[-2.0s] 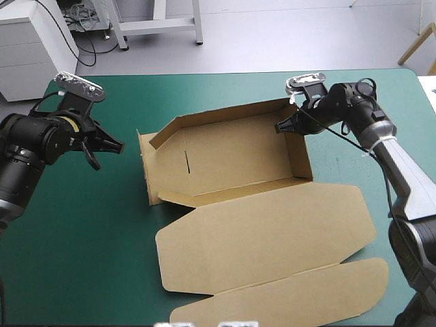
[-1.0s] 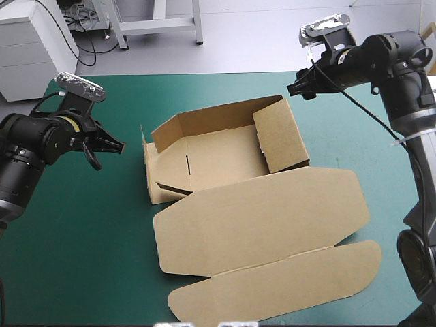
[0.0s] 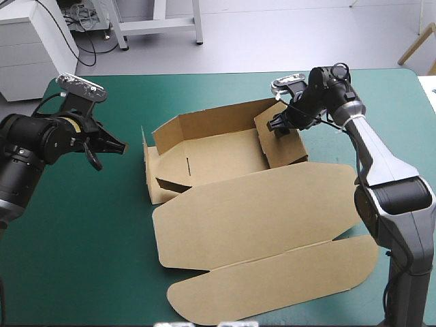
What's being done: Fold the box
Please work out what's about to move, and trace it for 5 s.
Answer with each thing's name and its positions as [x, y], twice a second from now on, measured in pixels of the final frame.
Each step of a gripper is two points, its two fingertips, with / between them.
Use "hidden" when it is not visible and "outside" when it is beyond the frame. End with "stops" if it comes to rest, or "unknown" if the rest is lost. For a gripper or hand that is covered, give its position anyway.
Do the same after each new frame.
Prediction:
brown cardboard box: [255, 210] [259, 210] [263, 211] [282, 197] [320, 161] [320, 144] [308, 156] [299, 165] [291, 169] [287, 171] [283, 169]
left gripper: [125, 148]/[125, 145] [123, 147]/[123, 144] [122, 146]/[122, 143] [117, 145]/[117, 142] [107, 144]/[107, 141] [93, 144]/[93, 141] [105, 158]/[105, 154] [124, 166]/[123, 160] [142, 159]/[141, 154] [156, 151]/[155, 146] [166, 144]/[165, 139]
right gripper: [280, 134]/[305, 125] [283, 134]/[300, 127] [286, 133]/[295, 129] [312, 119]/[316, 116] [374, 82]/[378, 78] [404, 65]/[407, 59] [385, 77]/[386, 69] [367, 85]/[366, 76] [354, 89]/[352, 80] [348, 92]/[346, 82] [341, 92]/[341, 83]

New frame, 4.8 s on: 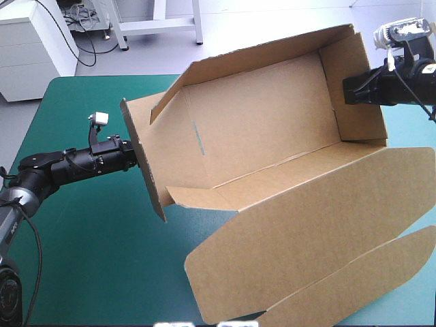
brown cardboard box: [286, 171] [277, 165] [260, 157] [262, 155] [263, 153] [265, 150] [279, 161] [288, 174] [283, 169] [287, 166] [292, 164]
left gripper: [165, 148]/[163, 143] [168, 138]/[166, 133] [157, 135]/[156, 130] [161, 131]/[160, 127] [164, 126]/[163, 121] [163, 121]/[161, 116] [167, 120]/[165, 114] [171, 122]/[168, 114] [162, 120]/[160, 112] [141, 117]/[141, 109] [119, 113]/[121, 105]
right gripper: [345, 93]/[344, 83] [333, 90]/[334, 81] [315, 80]/[316, 71] [319, 78]/[321, 69] [323, 76]/[326, 68] [328, 76]/[330, 69] [331, 79]/[333, 74] [325, 83]/[328, 79] [323, 83]/[326, 79] [329, 82]/[332, 78] [336, 81]/[339, 77]

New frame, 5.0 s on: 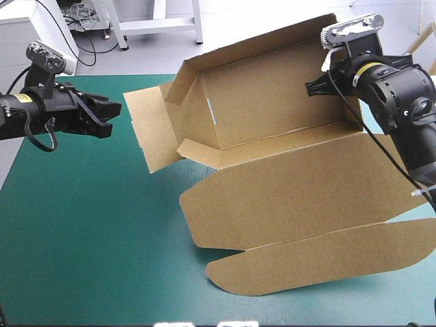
brown cardboard box: [292, 163] [290, 164] [280, 170] [272, 176] [272, 173] [271, 169] [270, 163] [269, 155] [267, 150] [268, 149] [275, 149]
left gripper: [119, 113]/[121, 105] [54, 142]/[54, 138] [83, 168]/[83, 164] [119, 176]/[118, 172] [130, 159]/[129, 155] [141, 142]/[139, 138] [150, 127]/[148, 123] [158, 118]/[157, 113] [166, 111]/[164, 106] [167, 108]/[166, 103] [171, 110]/[170, 104]
right gripper: [336, 81]/[339, 77] [335, 82]/[338, 78] [327, 85]/[329, 81] [318, 90]/[321, 84] [324, 88]/[325, 81] [330, 87]/[330, 79] [330, 84]/[331, 75] [323, 80]/[325, 71] [318, 77]/[320, 69] [318, 76]/[320, 68] [324, 76]/[327, 70]

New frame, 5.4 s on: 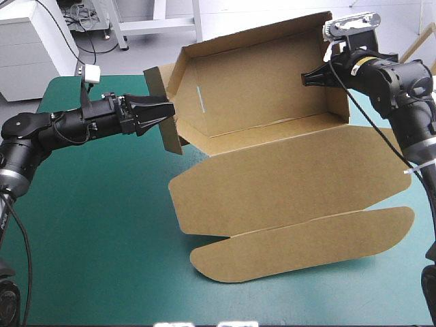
brown cardboard box: [281, 149] [286, 148] [291, 148] [295, 150] [288, 151] [283, 154] [284, 158] [270, 153] [259, 145] [260, 140] [265, 138]
left gripper: [174, 112]/[173, 105] [145, 124]/[144, 112] [115, 135]/[114, 119] [73, 141]/[66, 125] [62, 145]/[55, 131] [90, 149]/[82, 138] [132, 144]/[129, 136] [144, 134]/[143, 129] [148, 127]/[147, 122] [163, 121]/[160, 115] [182, 112]/[176, 104]
right gripper: [329, 76]/[332, 72] [337, 76]/[339, 72] [345, 77]/[347, 73] [349, 79]/[351, 74] [341, 78]/[344, 72] [341, 77]/[343, 68] [353, 76]/[351, 68] [340, 74]/[339, 65] [323, 71]/[322, 62] [319, 69]/[319, 61] [322, 69]/[323, 63]

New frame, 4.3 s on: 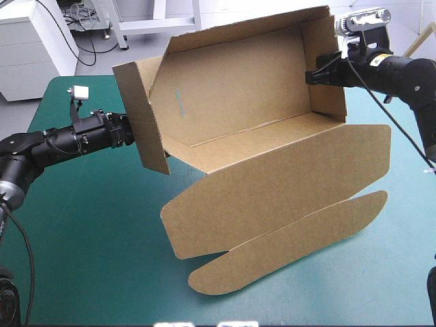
brown cardboard box: [258, 141] [263, 139] [269, 137] [274, 135] [267, 129] [264, 126] [269, 133] [263, 160] [248, 194] [254, 211] [256, 212]
left gripper: [155, 125]/[154, 120] [174, 116]/[170, 109] [193, 107]/[186, 97] [212, 98]/[201, 86] [209, 95]/[203, 79] [199, 89]/[196, 79] [195, 90]/[192, 87] [195, 106]/[192, 103] [190, 126]/[187, 124] [196, 138]/[192, 136] [205, 140]/[180, 137]
right gripper: [317, 69]/[317, 61] [320, 69]/[321, 62] [323, 69]/[325, 64] [326, 69]/[329, 65] [323, 67]/[326, 64] [323, 65]/[326, 62] [327, 70]/[330, 67] [316, 89]/[320, 86] [297, 114]/[301, 112] [297, 129]/[303, 126] [286, 137]/[309, 131]

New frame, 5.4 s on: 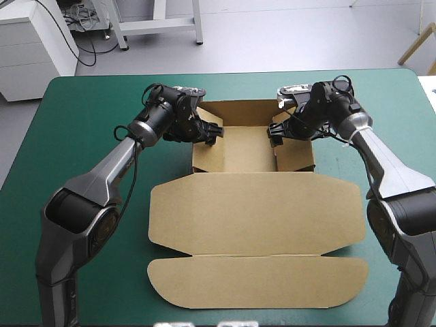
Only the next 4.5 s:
brown cardboard box: [257, 214] [257, 213] [257, 213] [257, 213] [257, 213] [255, 214] [269, 211] [323, 189] [355, 185] [363, 184]
left gripper: [212, 142]/[170, 138] [200, 114]/[199, 97] [179, 97]/[177, 94] [160, 148]/[159, 145] [147, 223]/[145, 220] [149, 222]/[148, 219] [151, 224]/[150, 221] [145, 224]/[144, 221] stops
right gripper: [276, 144]/[315, 134] [285, 125]/[309, 112] [295, 119]/[293, 97] [294, 121]/[292, 99] [283, 141]/[312, 132] [295, 141]/[299, 139] [302, 131]/[306, 129] [375, 119]/[379, 118] [419, 123]/[424, 123] [422, 124]/[435, 125]

